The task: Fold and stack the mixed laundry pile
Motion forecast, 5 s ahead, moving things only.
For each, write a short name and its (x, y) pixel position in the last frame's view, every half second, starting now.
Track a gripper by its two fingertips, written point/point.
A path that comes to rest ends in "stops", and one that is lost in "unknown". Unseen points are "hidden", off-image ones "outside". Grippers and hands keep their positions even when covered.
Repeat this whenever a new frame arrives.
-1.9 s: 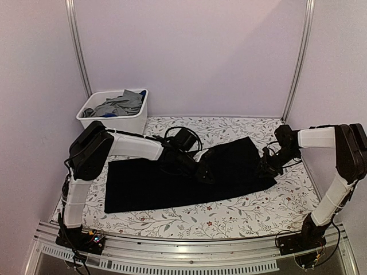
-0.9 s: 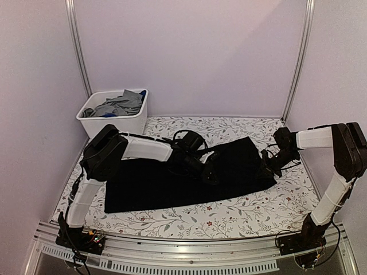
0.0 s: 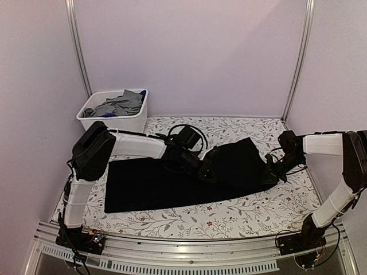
black T-shirt: (188, 178) (188, 178) (188, 178) (188, 169) (189, 165) (189, 165) (194, 177) (197, 190) (198, 190) (202, 180) (205, 173)
robot's left gripper: (216, 181)/(216, 181) (203, 175)/(209, 175) (159, 160)/(167, 159) (145, 164)/(154, 163) (144, 165)/(152, 167) (143, 177)/(148, 180) (158, 200)/(163, 203) (162, 221)/(169, 226) (159, 205)/(167, 210) (155, 193)/(164, 197) (154, 186)/(164, 189)
robot's right gripper: (259, 183)/(260, 183) (257, 166)/(264, 170) (243, 169)/(250, 172) (240, 149)/(246, 151) (242, 132)/(249, 134) (246, 119)/(253, 122) (243, 150)/(251, 153) (207, 182)/(217, 183) (220, 163)/(230, 165) (222, 157)/(229, 156) (218, 138)/(226, 137)

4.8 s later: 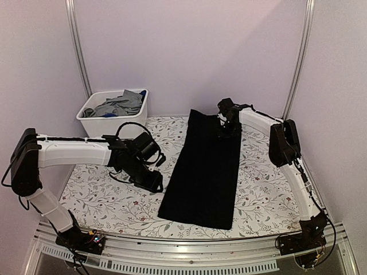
robot's left gripper: (153, 188)/(162, 191) (162, 183)/(171, 187) (169, 201)/(174, 204) (183, 213)/(187, 216) (168, 204)/(177, 211) (156, 223)/(166, 226) (166, 226)/(174, 228) (173, 225)/(179, 227) (161, 219)/(168, 220) (167, 221)/(173, 221) (170, 224)/(170, 224)
robot's right gripper: (219, 139)/(226, 138) (216, 132)/(226, 132) (202, 195)/(211, 194) (211, 202)/(220, 202) (215, 193)/(226, 195) (238, 220)/(249, 224) (233, 230)/(242, 234) (233, 229)/(243, 234) (239, 227)/(248, 231) (234, 227)/(237, 228) (233, 230)/(233, 230)

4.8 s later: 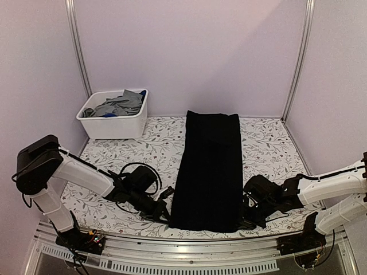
black T-shirt: (209, 176) (210, 170) (210, 163) (210, 155) (210, 152) stops
robot's left gripper: (172, 223)/(172, 223) (167, 224)/(167, 224) (178, 187)/(179, 187) (183, 156)/(183, 156) (186, 147)/(187, 147) (181, 148)/(186, 144) (165, 147)/(171, 144) (177, 171)/(180, 170) (167, 174)/(172, 173) (170, 180)/(176, 178) (174, 183)/(174, 183)
robot's right gripper: (235, 227)/(236, 227) (227, 231)/(228, 231) (233, 190)/(234, 190) (236, 160)/(237, 160) (235, 150)/(235, 151) (234, 145)/(239, 149) (236, 145)/(243, 150) (228, 182)/(233, 185) (233, 177)/(240, 182) (235, 183)/(243, 187) (239, 185)/(239, 186)

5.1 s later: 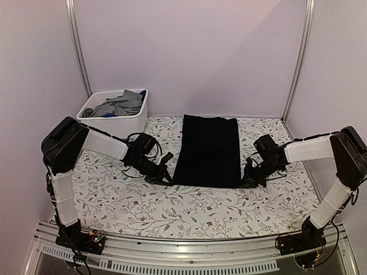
black T-shirt: (209, 153) (206, 156) (204, 160) (204, 162) (205, 175) (203, 176) (202, 171) (202, 168) (201, 165) (202, 161) (202, 160)
robot's left gripper: (173, 185)/(173, 185) (165, 207)/(165, 207) (167, 164)/(168, 164) (178, 162)/(179, 162) (175, 182)/(175, 182) (168, 169)/(168, 169) (168, 151)/(168, 151) (169, 151)/(169, 151) (166, 150)/(166, 150) (168, 146)/(169, 146) (160, 143)/(168, 139)
robot's right gripper: (239, 186)/(240, 186) (240, 205)/(240, 205) (236, 161)/(237, 161) (226, 158)/(226, 158) (233, 174)/(233, 174) (228, 159)/(229, 159) (226, 146)/(227, 146) (224, 143)/(225, 143) (227, 142)/(227, 142) (227, 140)/(227, 141) (230, 131)/(237, 138)

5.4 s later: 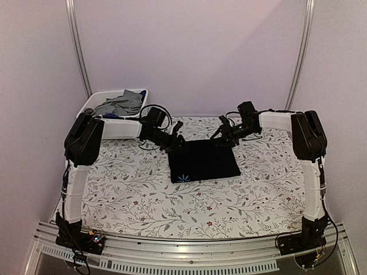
black T-shirt: (202, 160) (203, 169) (203, 176) (203, 176) (203, 175) (203, 175) (203, 175) (202, 174) (202, 173) (203, 174) (208, 174)
robot's left gripper: (182, 151)/(189, 149) (167, 176)/(173, 174) (177, 154)/(182, 152) (178, 155)/(183, 152) (165, 130)/(175, 132) (213, 167)/(218, 179) (234, 189)/(235, 197) (235, 190)/(235, 190) (237, 179)/(237, 180) (235, 182)/(235, 182) (227, 161)/(234, 176)
robot's right gripper: (212, 140)/(217, 145) (210, 170)/(215, 175) (208, 152)/(211, 156) (213, 152)/(215, 158) (228, 113)/(237, 120) (243, 146)/(251, 160) (245, 161)/(252, 175) (239, 170)/(247, 183) (229, 174)/(236, 188) (223, 169)/(226, 176) (227, 168)/(228, 169)

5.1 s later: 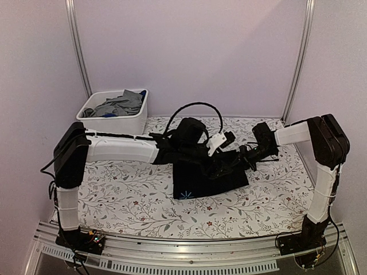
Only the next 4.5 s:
black T-shirt: (209, 174) (251, 164) (294, 153) (270, 150) (237, 153) (214, 159) (215, 160) stops
robot's left gripper: (223, 155)/(231, 171) (200, 149)/(211, 161) (184, 150)/(197, 161) (170, 153)/(185, 164) (152, 148)/(168, 155) (154, 146)/(171, 149) (198, 156)/(213, 161) (180, 159)/(196, 162) (153, 138)/(170, 138) (146, 144)/(165, 143)
robot's right gripper: (230, 168)/(231, 169) (267, 153)/(268, 154) (310, 135)/(312, 135) (275, 130)/(276, 129) (212, 157)/(213, 157) (192, 134)/(199, 141) (224, 144)/(231, 148) (232, 164)/(242, 168) (213, 156)/(228, 154) (204, 177)/(221, 172)

